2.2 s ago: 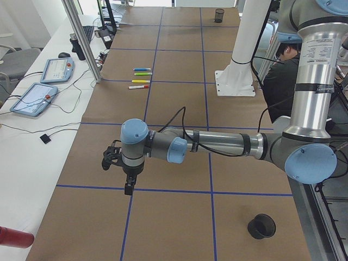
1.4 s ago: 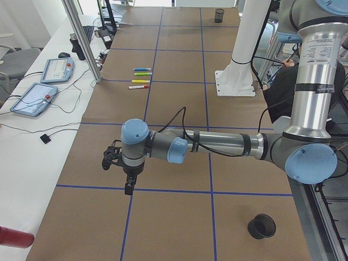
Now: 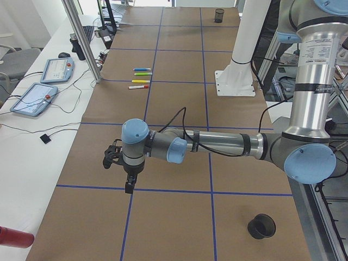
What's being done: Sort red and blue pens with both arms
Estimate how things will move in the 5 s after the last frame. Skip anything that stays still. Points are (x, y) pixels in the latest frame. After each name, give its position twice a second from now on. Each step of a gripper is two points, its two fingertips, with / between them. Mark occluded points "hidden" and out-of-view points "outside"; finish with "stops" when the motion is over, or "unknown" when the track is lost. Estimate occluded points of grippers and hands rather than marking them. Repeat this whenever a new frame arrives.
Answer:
robot's left gripper: (130, 191)/(136, 172) (125, 183)/(132, 165) (115, 163)/(123, 148) (117, 131)/(122, 118) (136, 102)/(138, 91) (142, 87)/(144, 78) (145, 86)/(146, 78) (144, 88)/(145, 81) (144, 88)/(144, 82) stops
robot's right gripper: (171, 5)/(173, 1) (167, 6)/(169, 2) (165, 7)/(167, 3) (157, 12)/(159, 8) (153, 20)/(156, 16) (153, 28)/(155, 22) stops

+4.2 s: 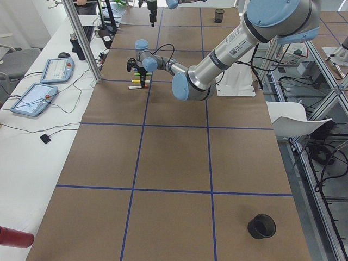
white marker with red cap: (139, 87) (139, 87) (139, 87) (139, 87) (139, 87) (139, 87) (138, 86) (135, 85) (127, 85) (119, 85) (115, 87)
robot's left gripper: (143, 88)/(144, 82) (142, 88)/(143, 83) (142, 88)/(143, 84) (143, 89)/(143, 85) (144, 89)/(144, 85) (144, 89)/(144, 85) (144, 87)/(144, 86) (139, 85)/(139, 83) (133, 83)/(133, 81) (126, 87)/(126, 85) (121, 88)/(121, 86)
robot's right gripper: (154, 29)/(156, 24) (154, 29)/(156, 24) (154, 29)/(156, 24) (154, 29)/(156, 24) (154, 29)/(156, 24) (154, 29)/(156, 24) (154, 28)/(156, 24) (154, 28)/(156, 24) (154, 33)/(156, 28) (150, 45)/(151, 39) (144, 60)/(146, 54)

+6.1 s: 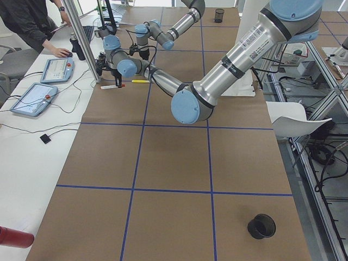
white marker with red cap: (113, 86) (113, 86) (113, 86) (113, 86) (113, 86) (113, 86) (113, 86) (113, 86) (113, 86) (114, 90) (117, 102)
robot's right gripper: (146, 72)/(147, 66) (147, 72)/(147, 68) (146, 72)/(147, 69) (146, 72)/(147, 69) (146, 73)/(147, 69) (146, 73)/(147, 70) (147, 73)/(147, 70) (147, 72)/(147, 70) (147, 72)/(147, 71) (147, 72)/(147, 70) (145, 65)/(146, 64)

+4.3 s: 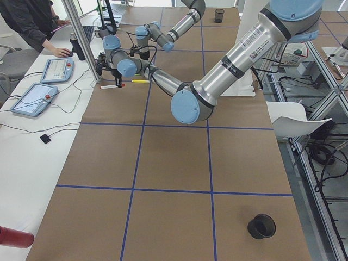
white marker with red cap: (113, 86) (116, 98) (119, 109) (124, 123) (137, 147) (144, 165) (146, 178) (148, 191) (153, 198) (162, 198) (171, 198)
blue marker: hidden hidden hidden (146, 43) (154, 35) (159, 28) (164, 21) (168, 15) (175, 10) (184, 6) (194, 3)
robot's left gripper: (120, 87)/(120, 85) (120, 88)/(120, 86) (121, 96)/(121, 94) (131, 120)/(131, 118) (147, 151)/(146, 148) (152, 162)/(152, 159) (150, 170)/(151, 167) (156, 193)/(156, 189) (167, 206)/(167, 202) (180, 204)/(180, 200) (184, 200)/(184, 196)
robot's right gripper: (147, 72)/(147, 71) (145, 68)/(146, 67) (146, 58)/(147, 56) (151, 48)/(151, 47) (160, 38)/(161, 37) (164, 28)/(163, 26) (167, 18)/(166, 17) (174, 14)/(174, 13) (180, 13)/(179, 12) (188, 10)/(188, 9) (199, 3)/(199, 2)

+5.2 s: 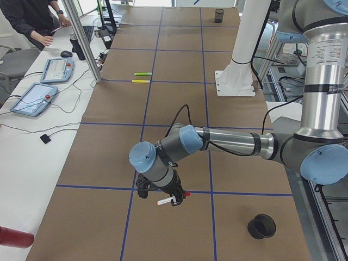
white marker with red cap: (173, 198) (172, 195) (171, 192) (170, 190) (169, 188) (169, 187) (169, 186) (169, 185) (172, 187) (175, 189) (178, 191)
blue marker: (197, 2) (204, 3) (212, 3) (218, 4) (220, 5) (221, 6) (221, 8) (220, 15) stops
robot's left gripper: (183, 198)/(183, 194) (182, 194)/(181, 190) (181, 192)/(181, 188) (180, 189)/(180, 185) (180, 187)/(180, 183) (179, 186)/(178, 182) (178, 186)/(178, 182) (179, 185)/(178, 181) (179, 185)/(178, 181) (181, 186)/(180, 183) (188, 191)/(188, 188)
robot's right gripper: (202, 2)/(203, 1) (213, 1)/(213, 1) (219, 3)/(219, 3) (222, 5)/(223, 4) (225, 5)/(226, 5) (226, 6)/(227, 5) (224, 7)/(225, 7) (224, 8)/(225, 7) (219, 8)/(222, 6) (203, 5)/(206, 1) outside

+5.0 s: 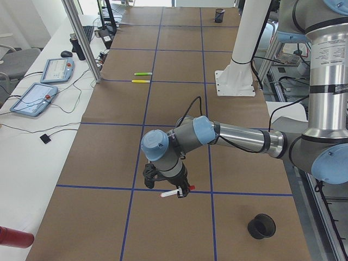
white marker with red cap: (178, 191) (208, 200) (239, 208) (254, 213) hidden hidden hidden hidden hidden (275, 221) (275, 221)
robot's left gripper: (190, 192)/(189, 188) (210, 202)/(209, 199) (243, 207)/(241, 203) (266, 208)/(263, 204) (277, 211)/(274, 207) (283, 212)/(280, 209) (285, 213)/(282, 209) (286, 213)/(283, 209) (287, 213)/(284, 210) (285, 215)/(282, 212) (282, 218)/(279, 215)
robot's right gripper: outside outside outside (166, 0)/outside stops

